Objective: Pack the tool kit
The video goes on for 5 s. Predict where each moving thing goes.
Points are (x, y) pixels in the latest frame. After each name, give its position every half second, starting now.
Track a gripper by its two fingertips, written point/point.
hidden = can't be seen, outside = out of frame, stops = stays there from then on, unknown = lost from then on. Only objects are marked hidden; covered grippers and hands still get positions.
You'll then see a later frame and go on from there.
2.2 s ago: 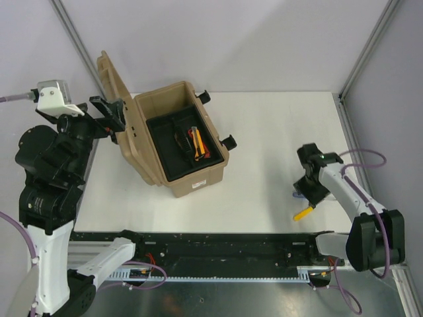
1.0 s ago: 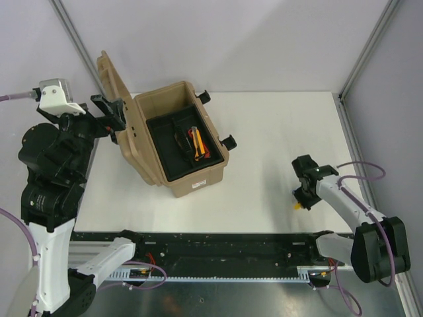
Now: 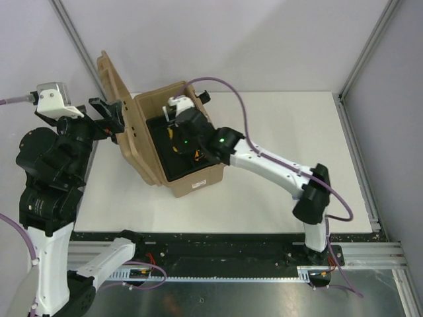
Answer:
yellow-handled screwdriver: (169, 132) (168, 159) stops
blue and red screwdriver: (313, 195) (313, 195) (313, 195) (313, 195) (313, 195) (313, 195) (313, 195) (313, 195) (309, 181) (259, 132) (198, 126)
robot's right gripper: (175, 141)/(176, 141) (170, 162)/(171, 162) (174, 162)/(180, 159) (170, 156)/(185, 150) (244, 131)/(260, 138) (288, 177)/(296, 189) (299, 193)/(303, 205) (300, 196)/(303, 202) (300, 193)/(300, 194) (258, 135)/(260, 136) (184, 143)/(185, 142)

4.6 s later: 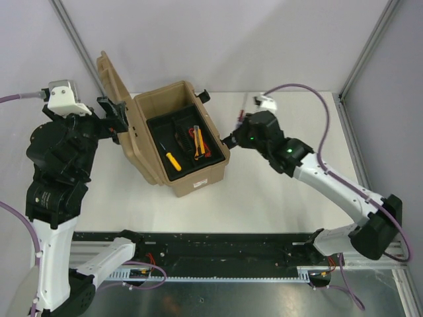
blue and red screwdriver: (241, 116) (181, 131) (167, 142) (170, 147) (173, 152) (173, 153) (173, 153) (173, 153) (173, 153) hidden hidden
tan toolbox with hinged lid: (170, 133) (170, 133) (170, 133) (170, 133) (170, 133) (170, 133) (170, 133) (172, 132) (176, 130) (179, 130) (181, 132)
robot's left gripper: (90, 105)/(122, 101) (88, 106)/(120, 102) (86, 107)/(118, 102) (86, 107)/(118, 102) (88, 106)/(120, 101) (87, 106)/(112, 91) (96, 110)/(112, 93) (112, 104)/(124, 90) (129, 99)/(141, 88) (147, 97)/(159, 86) (142, 94)/(155, 84)
robot's right gripper: (236, 133)/(238, 133) (176, 148)/(178, 146) (181, 162)/(183, 161) (182, 163)/(186, 159) (176, 156)/(187, 150) (226, 106)/(243, 107) (239, 113)/(254, 116) (232, 121)/(244, 125) (223, 122)/(234, 126) (217, 118)/(227, 121) (224, 116)/(236, 120)

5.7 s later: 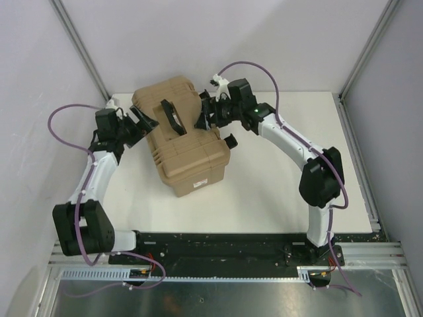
robot's left gripper: (143, 134)/(157, 123) (149, 130)/(162, 121) (145, 129)/(160, 121) (153, 100)/(175, 98) (200, 129)/(219, 133) (203, 138)/(211, 141) (205, 140)/(212, 142) (206, 140)/(213, 142) (206, 140)/(213, 142) (206, 139)/(220, 143) (206, 140)/(221, 143)
robot's right gripper: (196, 126)/(210, 121) (204, 132)/(212, 129) (207, 139)/(222, 137) (245, 123)/(261, 130) (246, 148)/(253, 158) (230, 150)/(234, 160) (228, 146)/(229, 154) (229, 150)/(229, 153) (231, 151)/(231, 153) (228, 155)/(231, 157) (222, 169)/(231, 172)

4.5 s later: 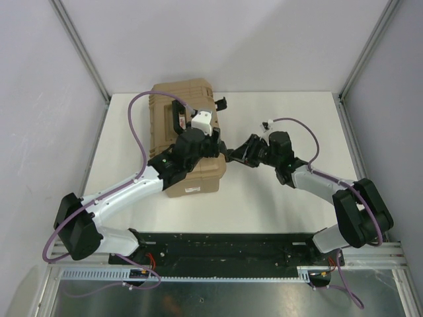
robot's right gripper: (228, 155)/(232, 158) (222, 170)/(231, 173) (228, 169)/(237, 173) (231, 162)/(240, 169) (224, 152)/(229, 161) (224, 152)/(228, 161) (221, 152)/(222, 165) (218, 153)/(216, 168) (220, 157)/(218, 166) (222, 157)/(221, 165) (223, 153)/(222, 162)

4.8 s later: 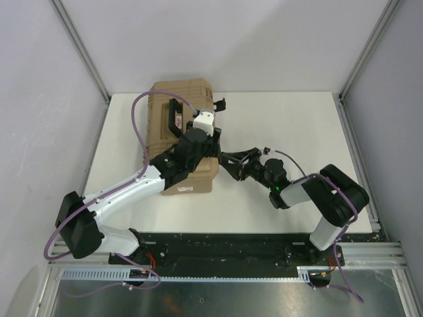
robot's left gripper: (203, 138)/(218, 142) (203, 139)/(218, 142) (201, 139)/(216, 142) (201, 139)/(215, 142) (200, 139)/(215, 142) (200, 139)/(216, 142) (199, 137)/(216, 140) (191, 138)/(207, 139) stops
robot's right gripper: (223, 153)/(222, 162) (222, 152)/(222, 161) (217, 154)/(219, 162) (213, 154)/(218, 162) (211, 154)/(218, 164) (212, 156)/(221, 167) (218, 154)/(227, 161) (217, 156)/(225, 162) (218, 155)/(227, 160) (215, 151)/(224, 156) (213, 150)/(221, 155)

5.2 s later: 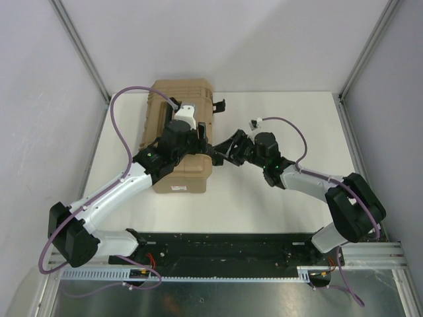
robot's left gripper: (191, 139)/(207, 140) (190, 140)/(205, 142) (188, 147)/(201, 151) (189, 148)/(202, 151) (190, 148)/(202, 151) (190, 148)/(202, 151) (190, 148)/(203, 151) (191, 148)/(203, 151) (187, 147)/(207, 152) (150, 121)/(174, 118) (138, 126)/(159, 119)
robot's right gripper: (212, 149)/(218, 154) (218, 155)/(222, 158) (219, 156)/(220, 157) (218, 157)/(219, 158) (218, 159)/(219, 159) (216, 157)/(217, 158) (217, 159)/(218, 160) (215, 186)/(216, 187) (222, 169)/(230, 175) (210, 128)/(222, 131) (207, 134)/(219, 136)

